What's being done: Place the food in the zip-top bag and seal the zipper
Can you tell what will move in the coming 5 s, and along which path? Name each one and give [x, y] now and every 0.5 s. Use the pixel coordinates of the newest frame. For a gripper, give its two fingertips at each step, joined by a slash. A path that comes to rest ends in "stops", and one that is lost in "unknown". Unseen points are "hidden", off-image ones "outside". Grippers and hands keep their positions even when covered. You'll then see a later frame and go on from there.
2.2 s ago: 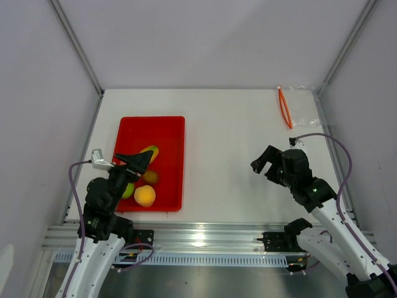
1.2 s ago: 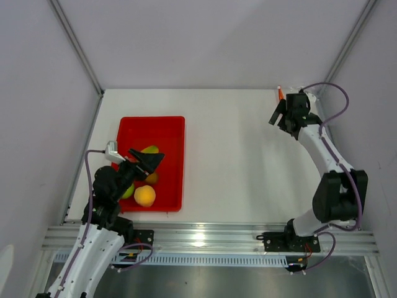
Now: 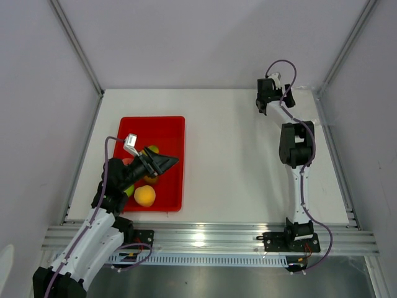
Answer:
clear zip-top bag with orange zipper: [300, 107] [300, 107] [299, 108] [260, 123] [223, 162] [210, 174] stops
robot's left gripper: [171, 161]/[178, 158] [172, 162]/[179, 159] [170, 164]/[177, 162] [166, 171]/[172, 170] [182, 183]/[188, 185] [185, 183]/[194, 183] [181, 187]/[191, 187] [180, 190]/[190, 190] [191, 193]/[192, 193] stops
robot's right gripper: [280, 107]/[295, 104] [290, 116]/[301, 114] [289, 113]/[289, 113] [250, 109]/[250, 109] [220, 164]/[220, 164] [207, 181]/[207, 181] [209, 182]/[209, 182] [210, 184]/[210, 184] [208, 184]/[209, 184] [201, 176]/[206, 175] [212, 175]/[212, 175]

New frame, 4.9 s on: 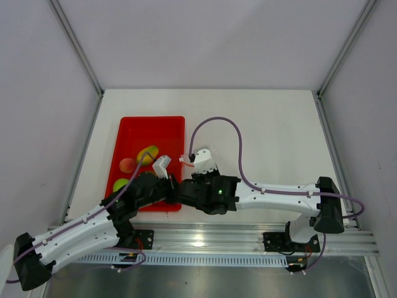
clear zip-top bag with orange zipper: [209, 176] [212, 176] [219, 176] [229, 175] [242, 174] [244, 174] stops
robot's left gripper: [192, 193]/[192, 193] [192, 193]/[192, 193] [195, 192]/[195, 192] [208, 184]/[208, 184] [215, 179]/[220, 180] [192, 166]/[208, 170] [148, 154]/[167, 146] [137, 162]/[152, 148] [138, 165]/[148, 147] [141, 169]/[146, 149] [141, 167]/[145, 148]
robot's right gripper: [213, 175]/[213, 175] [217, 168]/[217, 168] [225, 166]/[225, 166] [230, 174]/[230, 174] [242, 169]/[242, 169] stops

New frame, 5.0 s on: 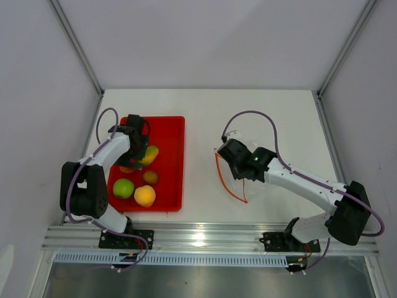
clear zip-top bag with orange zipper: [246, 174] [246, 175] [246, 176] [246, 175] [246, 174] [246, 172] [243, 173] [240, 171] stops
yellow-green mango: [148, 155] [148, 157] [149, 157] [150, 154] [158, 146] [182, 155] [204, 165] [213, 169] [214, 172] [223, 175] [249, 172]
robot's left gripper: [141, 167]/[145, 148] [144, 168]/[147, 150] [144, 167]/[147, 150] [144, 164]/[147, 149] [151, 149]/[159, 134] [175, 154]/[186, 148] [202, 162]/[210, 163] [209, 164]/[217, 166] [208, 169]/[218, 169] [206, 169]/[221, 169] [196, 160]/[212, 162]
robot's right gripper: [240, 170]/[240, 170] [240, 171]/[240, 171] [241, 172]/[241, 172] [240, 172]/[240, 172] [240, 169]/[240, 169] [236, 168]/[236, 168] [229, 171]/[229, 171] [224, 168]/[224, 168] stops

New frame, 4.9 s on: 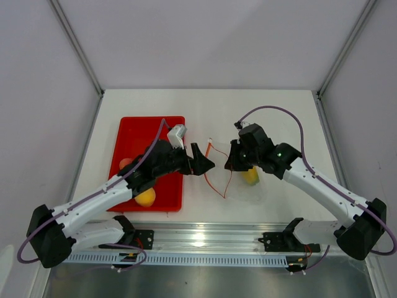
brown kiwi: hidden [150, 177] [150, 177] [150, 177] [150, 177] [150, 177] [151, 177] [150, 177] [157, 166] [179, 154] [212, 168]
robot's left gripper: [198, 162]/[214, 164] [156, 160]/[176, 151] [136, 169]/[153, 154] [139, 174]/[156, 160] [141, 178]/[157, 165] [144, 184]/[159, 170] [144, 187]/[158, 174] [146, 183]/[156, 175] [146, 169]/[156, 159] [179, 156]/[189, 154] [214, 170]/[221, 173]
robot's right gripper: [225, 166]/[225, 166] [232, 168]/[232, 168] [234, 168]/[234, 168] stops

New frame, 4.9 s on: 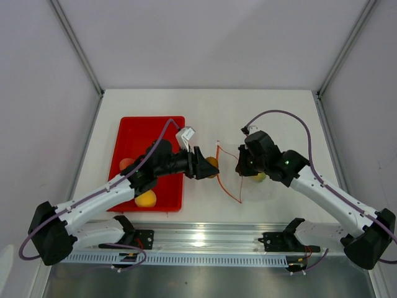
brown kiwi: [211, 167] [222, 174] [231, 186] [255, 187] [264, 186] [264, 186] [264, 186] stops
robot's left gripper: [211, 168]/[218, 170] [222, 176]/[229, 177] [219, 177]/[232, 176] [215, 172]/[229, 173] [187, 159]/[205, 158] [148, 170]/[165, 156] [134, 195]/[152, 178] [135, 201]/[152, 185] [137, 203]/[154, 187] [138, 205]/[154, 189] [138, 208]/[154, 192]

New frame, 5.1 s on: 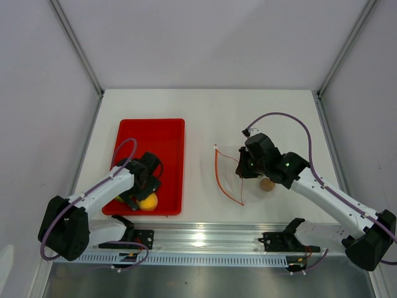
yellow-orange citrus with leaf: [146, 201] [148, 198] [160, 183] [186, 171] [214, 174] [222, 176] [225, 178] [238, 178] [250, 178] stops
robot's left gripper: [138, 208]/[154, 192] [141, 205]/[154, 192] [149, 183]/[162, 171] [190, 166]/[198, 164] [220, 171]/[222, 171] [226, 176]/[229, 174] [220, 177]/[230, 175] [213, 175]/[226, 174] [191, 164]/[208, 162] [137, 166]/[155, 151] [121, 172]/[135, 155]

